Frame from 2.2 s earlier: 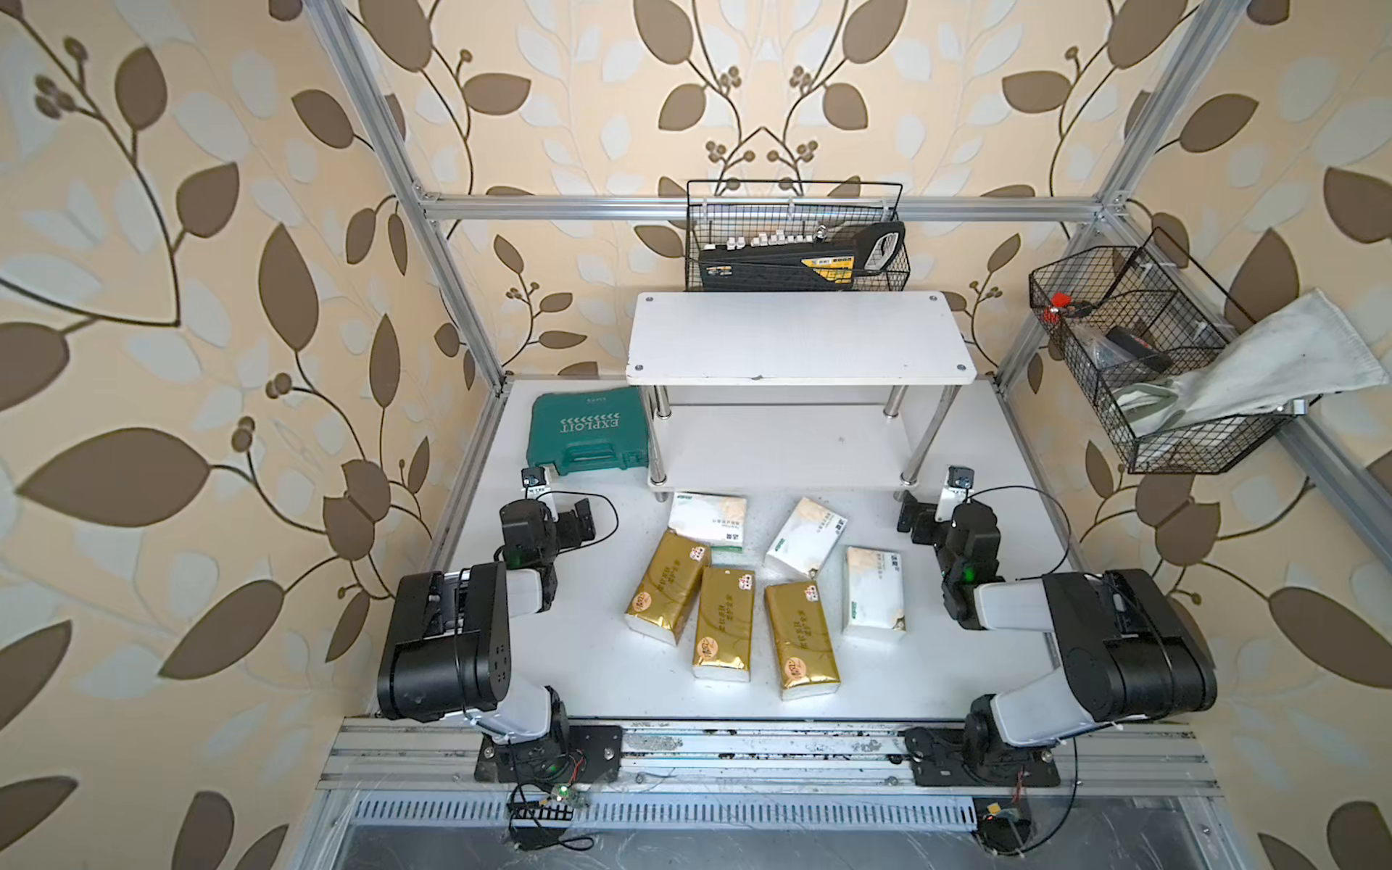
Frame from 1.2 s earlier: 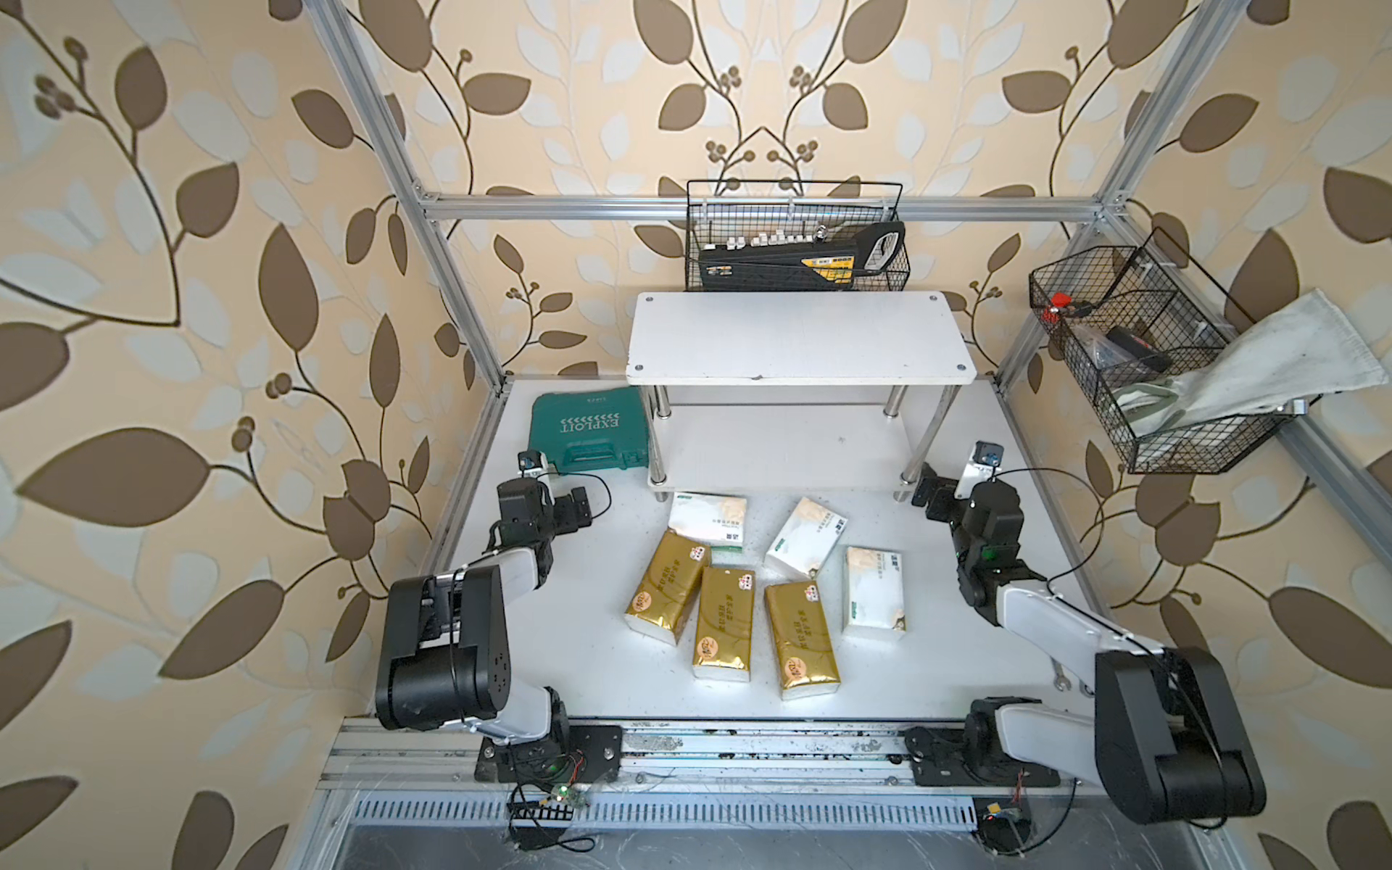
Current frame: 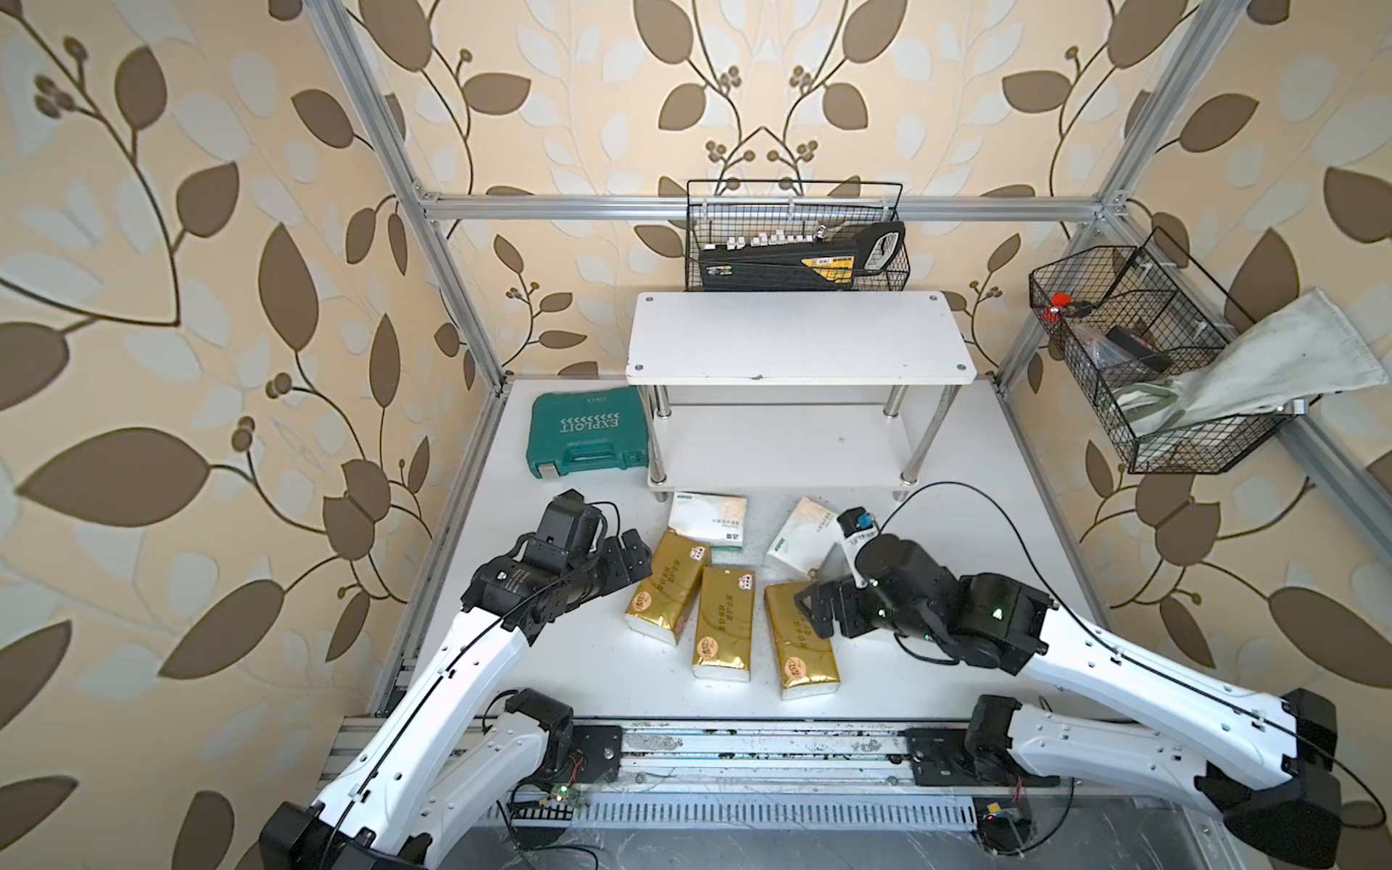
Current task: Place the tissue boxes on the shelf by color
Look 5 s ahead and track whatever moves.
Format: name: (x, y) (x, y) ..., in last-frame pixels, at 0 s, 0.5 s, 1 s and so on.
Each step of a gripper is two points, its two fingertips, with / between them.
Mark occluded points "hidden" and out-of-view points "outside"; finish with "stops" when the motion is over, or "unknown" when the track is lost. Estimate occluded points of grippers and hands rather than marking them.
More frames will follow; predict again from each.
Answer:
gold tissue pack: (800, 637) (800, 637) (800, 637) (800, 637) (800, 637) (796, 637) (800, 636) (819, 619) (844, 553) (851, 500) (845, 473)
robot's left gripper: (595, 578)/(648, 554) (603, 589)/(657, 566) (609, 591)/(662, 569) (610, 588)/(663, 567) (609, 591)/(661, 570) (609, 593)/(661, 572) (612, 594)/(664, 573) (613, 589)/(665, 569) (631, 563)/(683, 544) (673, 546)/(727, 535) (688, 530)/(742, 523)
robot's right gripper: (798, 600)/(851, 584) (783, 687)/(840, 656) (781, 675)/(841, 651) (785, 671)/(844, 655) (783, 675)/(843, 663) (773, 682)/(832, 669) (778, 686)/(828, 672) (810, 678)/(853, 667) (832, 589)/(874, 588) (831, 533)/(870, 531) (826, 507)/(862, 504)

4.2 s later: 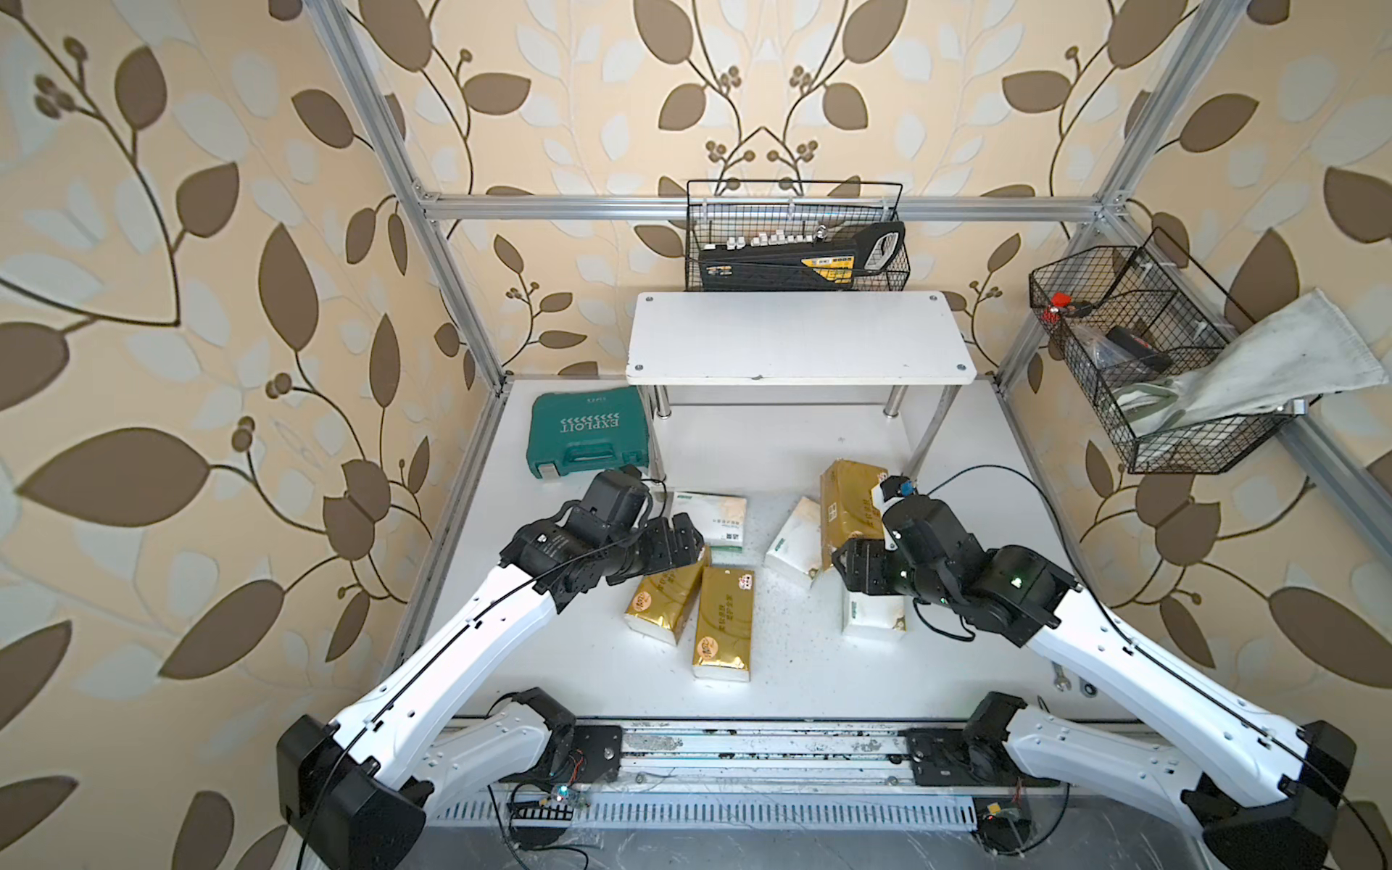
gold tissue pack: (855, 515) (848, 489) (842, 463) (838, 442) (839, 430) stops
robot's left gripper: (648, 557)/(702, 542) (681, 539)/(735, 530) (690, 531)/(744, 524) (695, 531)/(749, 526) stops
robot's right gripper: (835, 558)/(876, 558) (831, 518)/(869, 515) (824, 501)/(860, 499) (823, 475)/(858, 473) (829, 460)/(866, 457) (824, 460)/(873, 455) (830, 465)/(880, 463) (828, 468)/(878, 468) (833, 462)/(884, 463) (827, 465)/(877, 466) (830, 471)/(880, 474)

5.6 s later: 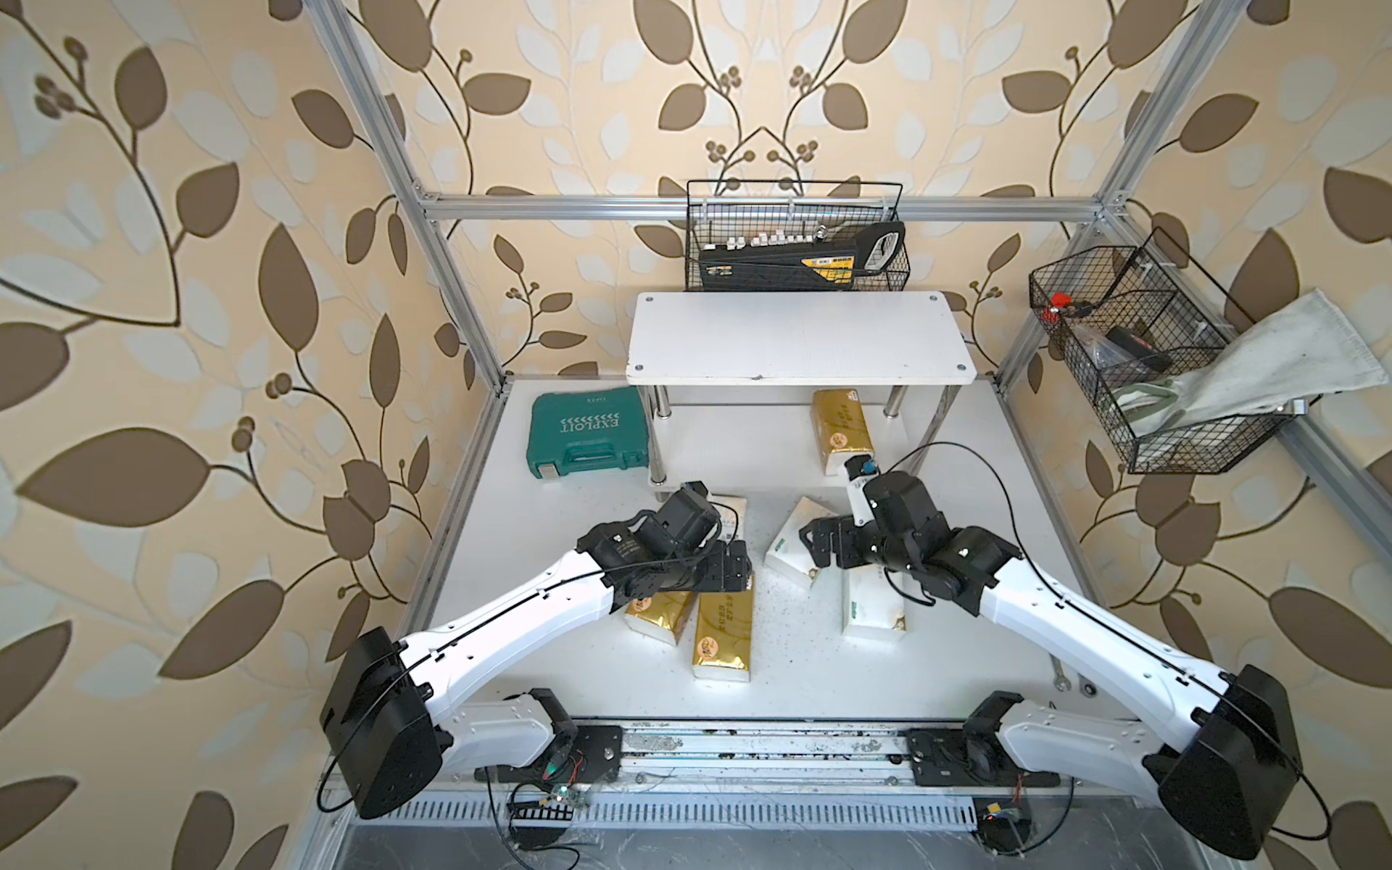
gold tissue pack: (724, 622) (724, 622) (724, 622) (724, 620) (729, 618) (748, 616) (730, 522) (749, 475) (761, 450) (767, 437) (768, 428)
robot's left gripper: (694, 571)/(750, 569) (681, 641)/(742, 648) (694, 656)/(754, 664) (697, 658)/(756, 666) (710, 653)/(748, 658) (725, 649)/(765, 658) (712, 555)/(749, 555) (733, 505)/(768, 506) (749, 480)/(783, 481) (755, 463)/(789, 463) (750, 455)/(791, 455)
robot's right gripper: (801, 534)/(853, 526) (788, 602)/(843, 588) (815, 601)/(874, 589) (830, 599)/(888, 588) (830, 598)/(889, 587) (840, 583)/(897, 577) (836, 552)/(891, 548) (827, 556)/(880, 554) (834, 554)/(887, 553) (843, 552)/(896, 552) (846, 552)/(900, 554)

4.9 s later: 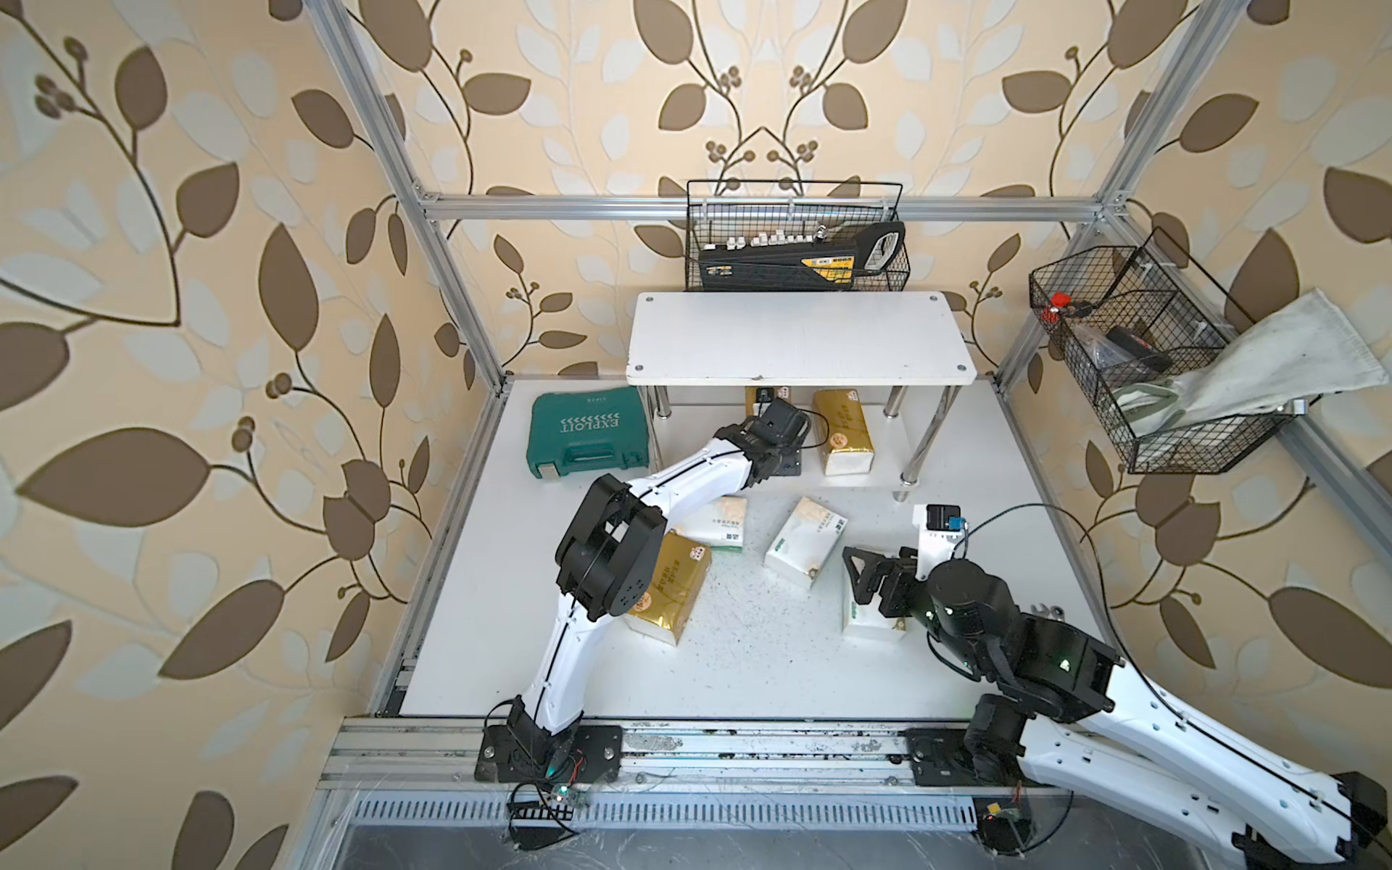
robot's left gripper: (751, 455)/(789, 454) (746, 456)/(796, 456) (748, 458)/(797, 457) (745, 465)/(795, 463) (747, 460)/(797, 458) (747, 465)/(797, 463) (742, 461)/(794, 459) (719, 493)/(774, 494) (651, 536)/(710, 530) (618, 598)/(676, 585) (639, 615)/(696, 602)

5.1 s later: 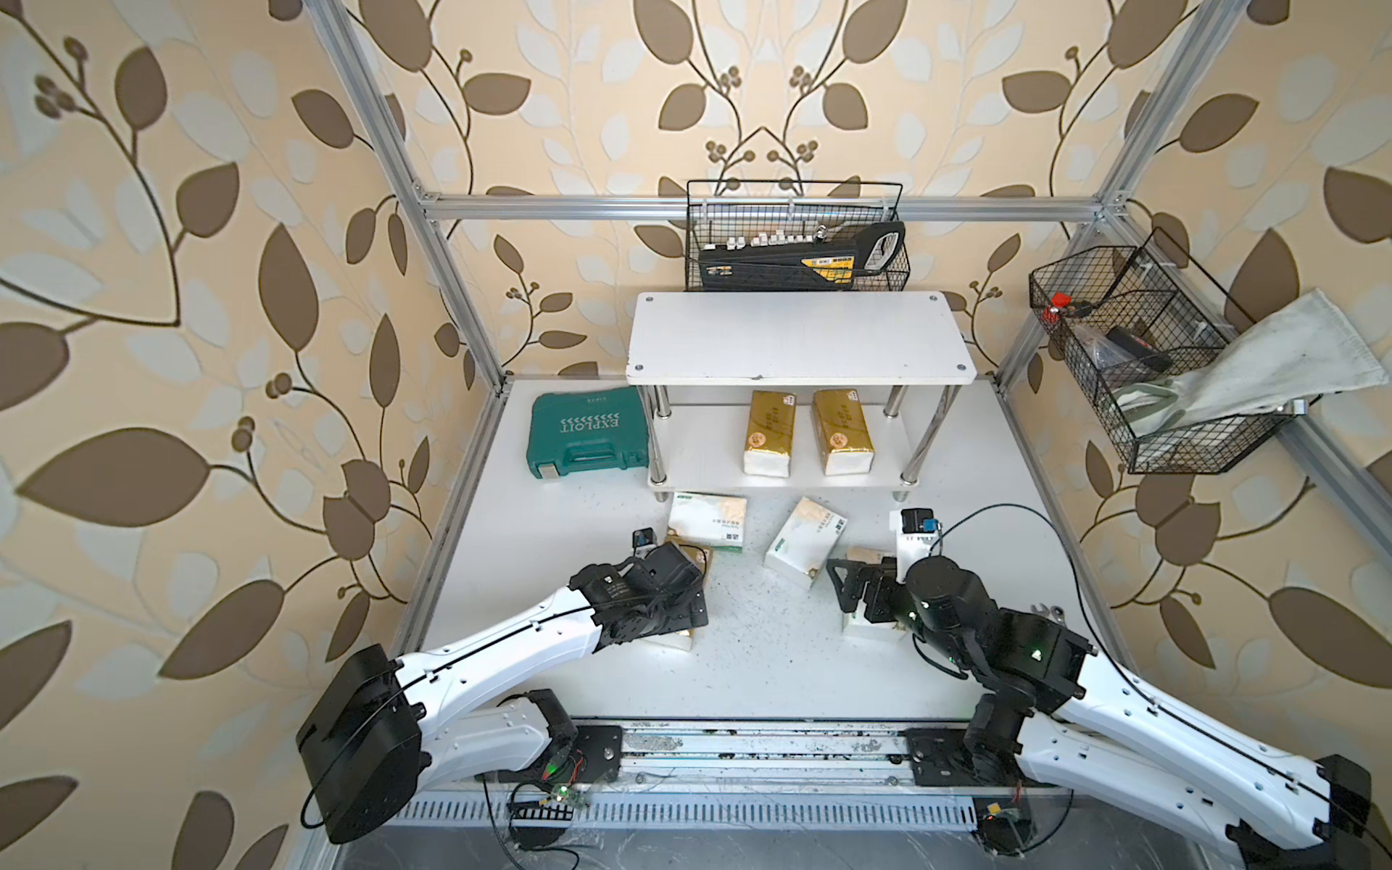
gold tissue pack: (672, 592) (668, 594) (666, 594) (666, 591) (675, 555) (693, 489) (701, 450) (702, 435) stops
robot's left gripper: (641, 617)/(697, 605) (633, 630)/(691, 622) (633, 639)/(690, 629) (640, 638)/(684, 631) (651, 600)/(698, 595) (662, 527)/(705, 522) (681, 488)/(722, 482) (682, 471)/(720, 465) (680, 464)/(727, 457) stops

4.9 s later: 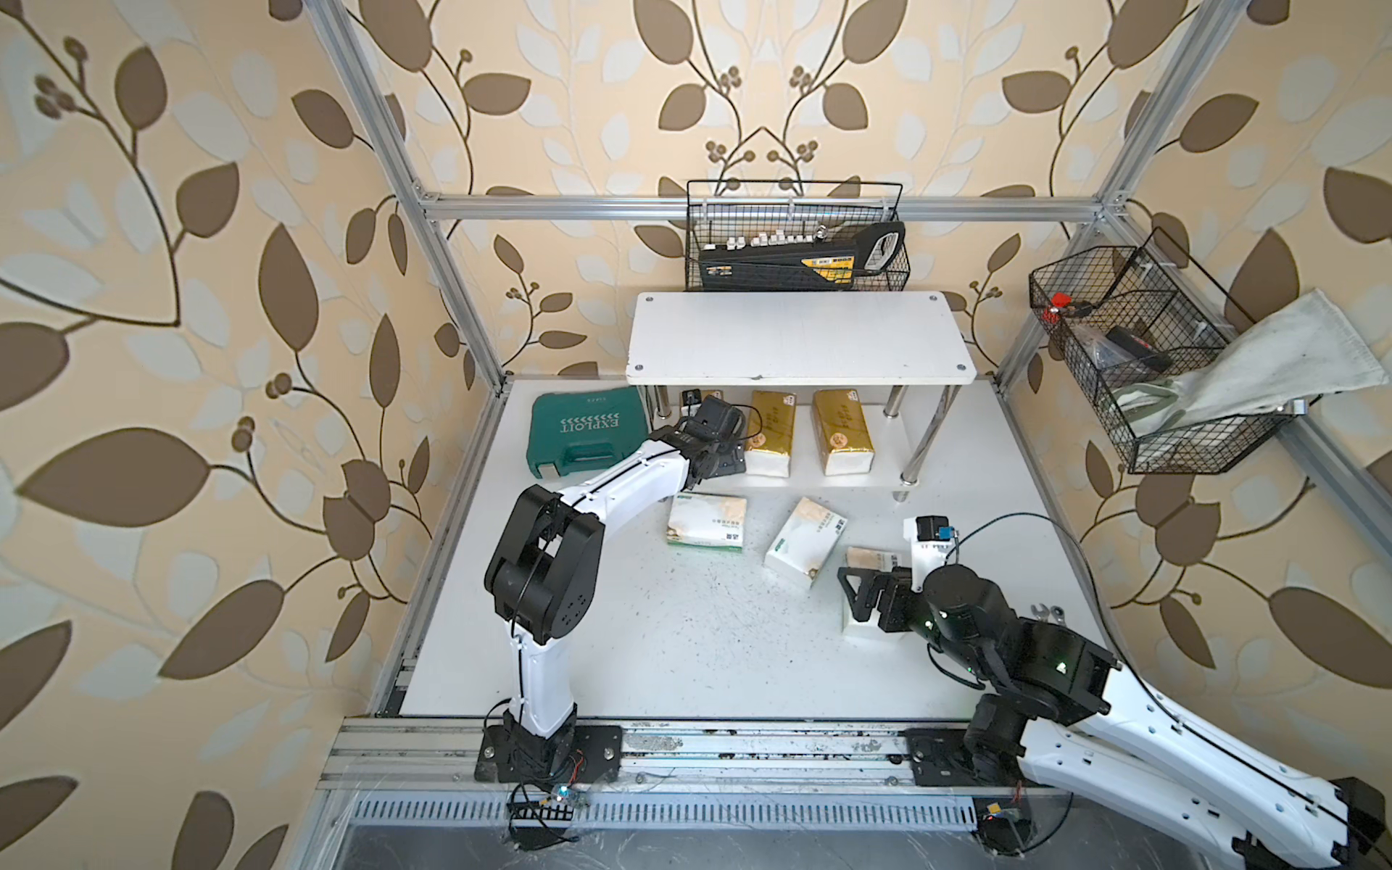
robot's left gripper: (680, 463)/(730, 454) (687, 464)/(737, 456) (683, 465)/(734, 458) (674, 465)/(726, 459) (679, 465)/(732, 458) (706, 472)/(759, 470) (731, 459)/(783, 461) (742, 458)/(792, 460) (749, 458)/(799, 459) (753, 458)/(804, 460) (745, 472)/(799, 478)
robot's right gripper: (840, 573)/(892, 573) (841, 572)/(892, 574) (841, 572)/(892, 574) (840, 572)/(892, 574) (840, 574)/(892, 576) (860, 573)/(913, 575) (876, 579)/(931, 582) (878, 581)/(934, 585) (877, 581)/(933, 585) (875, 580)/(931, 584) (875, 595)/(935, 601)

